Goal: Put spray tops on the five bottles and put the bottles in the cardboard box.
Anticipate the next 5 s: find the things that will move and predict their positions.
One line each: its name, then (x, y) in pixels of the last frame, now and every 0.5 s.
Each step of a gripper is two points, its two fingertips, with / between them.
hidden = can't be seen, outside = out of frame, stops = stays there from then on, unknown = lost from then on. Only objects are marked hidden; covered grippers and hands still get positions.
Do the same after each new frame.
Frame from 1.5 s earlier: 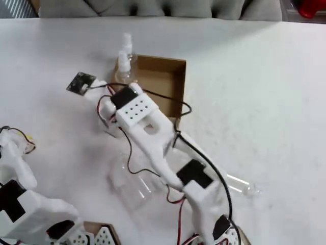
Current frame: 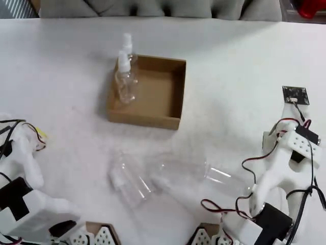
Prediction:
white spray top with tube: (123, 188) (123, 188) (123, 188) (123, 188) (123, 188) (123, 188) (123, 188) (123, 188) (121, 189) (118, 190) (113, 192)
left gripper: (41, 139)/(47, 136) (41, 139)/(47, 137) (41, 139)/(47, 137) (41, 139)/(47, 137) (41, 139)/(47, 137) (47, 139)/(56, 137) (64, 140)/(79, 137) (113, 168)/(140, 176) (115, 172)/(143, 178) (118, 173)/(147, 178) (124, 167)/(151, 172)
right gripper: (270, 151)/(280, 154) (244, 158)/(254, 156) (219, 165)/(227, 158) (218, 172)/(225, 164) (217, 173)/(223, 165) (225, 167)/(233, 160) (253, 164)/(263, 158) (251, 166)/(261, 161) (248, 166)/(258, 160) stops

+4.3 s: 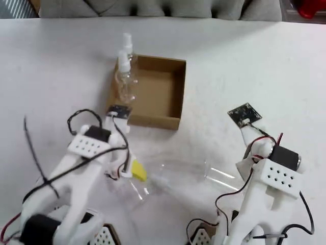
clear plastic bottle: (129, 180) (128, 182) (123, 180) (112, 170) (107, 161) (109, 160) (109, 160) (103, 160) stops
white spray top with tube: (120, 190) (115, 191) (108, 193) (100, 194) (97, 192) (97, 192) (97, 192) (93, 191) stops
left gripper: (116, 175)/(145, 180) (122, 169)/(150, 174) (120, 163)/(147, 167) (104, 150)/(131, 152) (95, 144)/(124, 143) (95, 145)/(131, 144) (95, 150)/(130, 149) (94, 152)/(122, 152) (91, 143)/(127, 141) (90, 143)/(125, 140) (90, 142)/(122, 140)

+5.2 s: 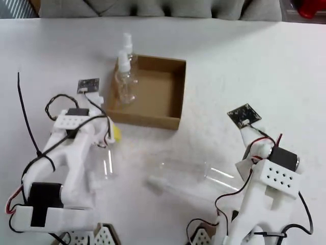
white spray top with tube: hidden hidden hidden hidden hidden hidden hidden (238, 97) (223, 92) (193, 58) (167, 65)
clear plastic bottle: (102, 158) (100, 158) (99, 158) (99, 158) (99, 158) (100, 153) (105, 136) (121, 124) (126, 121) (142, 127) (135, 124)
left gripper: (91, 141)/(121, 140) (90, 141)/(118, 141) (89, 140)/(117, 142) (89, 140)/(116, 143) (89, 140)/(116, 143) (89, 134)/(118, 137) (94, 116)/(125, 120) (112, 103)/(142, 113) (116, 101)/(146, 112) (134, 108)/(160, 120) (128, 107)/(154, 117)
right gripper: (246, 165)/(256, 159) (257, 163)/(271, 158) (273, 158)/(290, 156) (267, 157)/(285, 156) (267, 157)/(284, 157) (266, 153)/(281, 152) (253, 131)/(269, 130) (226, 91)/(249, 91) (209, 83)/(238, 84) (183, 46)/(214, 44) (156, 55)/(183, 50)

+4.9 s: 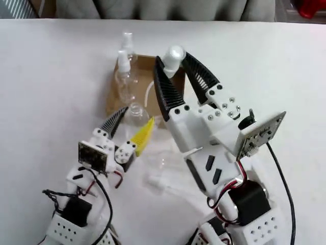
white spray top with tube: (169, 66) (163, 60) (151, 65) (148, 71) (143, 88) (138, 97) (135, 103) (135, 102) (132, 100) (117, 92) (103, 74)
clear plastic bottle: (135, 124) (135, 124) (135, 124) (135, 124) (135, 124) (135, 124) (135, 124) (135, 124) (133, 123) (121, 118) (110, 104)
left gripper: (128, 107)/(154, 117) (128, 107)/(154, 117) (128, 107)/(154, 117) (128, 107)/(154, 117) (128, 107)/(154, 117) (127, 106)/(153, 117) (127, 106)/(153, 117) (127, 107)/(153, 117) (124, 105)/(151, 115) (109, 100)/(138, 105) (96, 85)/(126, 88)
right gripper: (157, 56)/(184, 52) (153, 50)/(179, 46) (140, 55)/(165, 50) (138, 62)/(161, 57) (132, 81)/(152, 76) (132, 78)/(145, 73) (134, 77)/(141, 74) (148, 74)/(154, 73) (175, 78)/(180, 76) (186, 119)/(193, 118) (203, 127)/(210, 128)

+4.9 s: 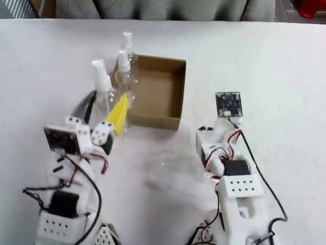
white spray top with tube: (103, 79) (104, 55) (107, 55) (110, 56) (113, 59) (116, 64) (117, 70) (117, 71) (116, 73) (115, 74) (113, 75)
clear plastic bottle: (110, 108) (111, 86) (113, 86) (116, 87) (118, 88) (120, 92) (121, 96) (121, 96) (120, 97) (119, 98) (118, 99)
left gripper: (96, 90)/(126, 93) (98, 67)/(126, 70) (101, 67)/(128, 69) (105, 67)/(131, 69) (107, 68)/(132, 70) (110, 74)/(134, 76) (111, 79)/(134, 81) (111, 80)/(134, 82) (110, 80)/(134, 82) (109, 81)/(132, 83) (108, 82)/(131, 85)

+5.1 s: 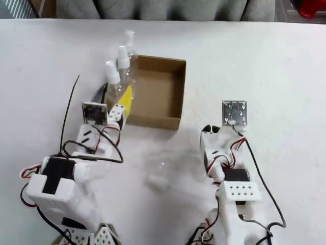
white spray top with tube: (113, 76) (116, 80) (120, 82) stops
left gripper: (107, 83)/(131, 85) (108, 84)/(135, 88) (105, 88)/(134, 91) (103, 95)/(132, 98) (101, 109)/(130, 113) (95, 125)/(125, 127) (89, 141)/(118, 140) (91, 146)/(119, 149) stops
right gripper: (208, 126)/(214, 126) (208, 126)/(214, 126) (208, 126)/(214, 126) (208, 126)/(214, 126) (208, 126)/(214, 126) (217, 133)/(223, 133) (227, 142)/(234, 142) (214, 167)/(219, 161) (172, 192)/(175, 182) (164, 195)/(169, 183) (157, 190)/(162, 178)

